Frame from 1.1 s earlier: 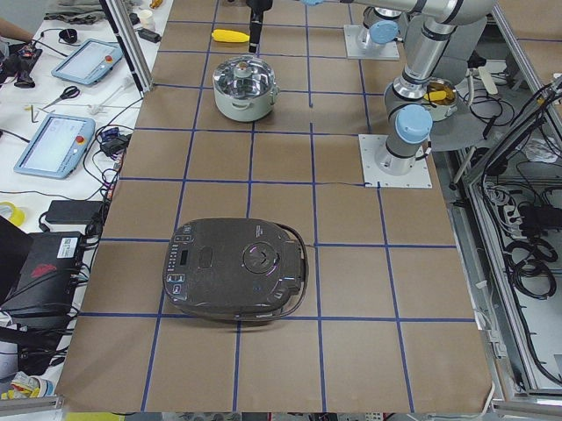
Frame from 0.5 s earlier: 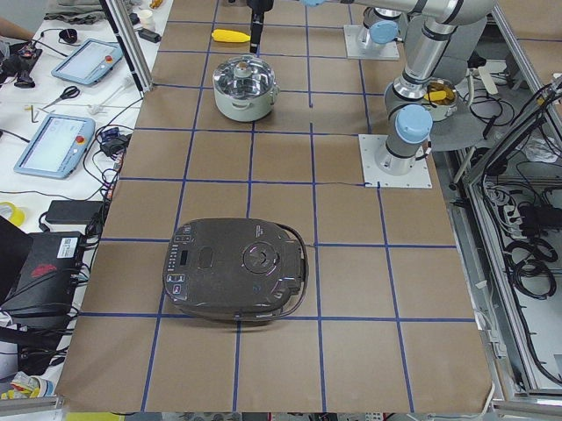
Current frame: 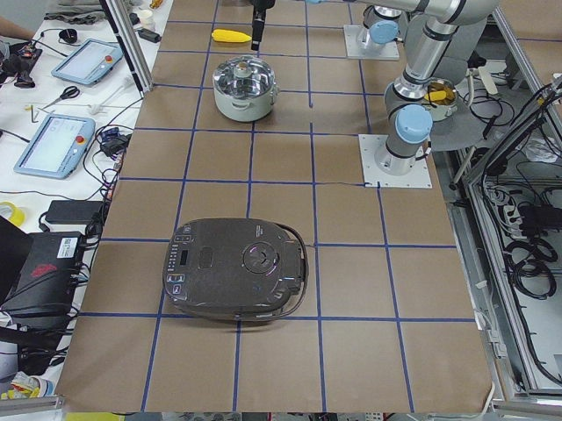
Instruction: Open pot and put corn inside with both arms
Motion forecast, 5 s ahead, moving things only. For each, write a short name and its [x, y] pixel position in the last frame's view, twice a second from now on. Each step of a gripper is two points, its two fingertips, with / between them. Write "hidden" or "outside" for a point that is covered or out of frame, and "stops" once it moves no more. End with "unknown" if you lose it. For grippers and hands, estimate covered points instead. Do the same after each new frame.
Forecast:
glass pot lid: [243, 75] [243, 75] [243, 75] [243, 75] [243, 75] [243, 75] [243, 75] [242, 75] [242, 75] [236, 89] [230, 107]
right gripper: [255, 51]/[256, 45] [255, 50]/[256, 44] [252, 51]/[253, 45] [241, 56]/[242, 49] [231, 60]/[232, 53] [233, 69]/[233, 61] [237, 74]/[238, 66] [239, 74]/[239, 67] [240, 74]/[240, 67] [235, 87]/[235, 81] [227, 104]/[227, 98]

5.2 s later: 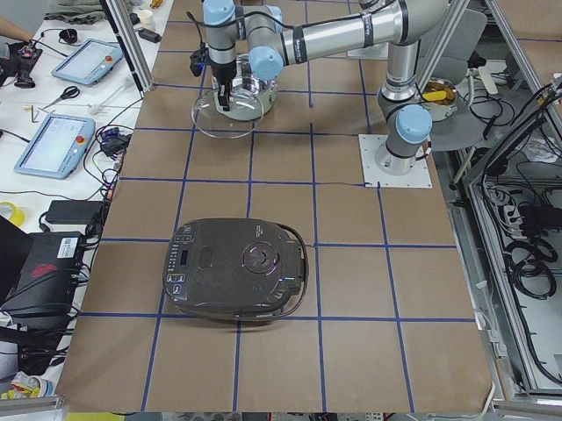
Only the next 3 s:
glass pot lid: [227, 113] [235, 160] [244, 179] [245, 184] stops
yellow corn cob: hidden [221, 32] [232, 55] [238, 74] [242, 88] stops
left gripper: [220, 39]/[220, 32] [215, 37]/[216, 30] [227, 61]/[228, 54] [231, 68]/[232, 61] [234, 71]/[234, 63] outside outside
right gripper: [225, 111]/[225, 104] [234, 159]/[234, 153] [242, 178]/[242, 172] [243, 182]/[243, 175] [243, 173]/[244, 165] [246, 117]/[247, 109] [248, 76]/[249, 68]

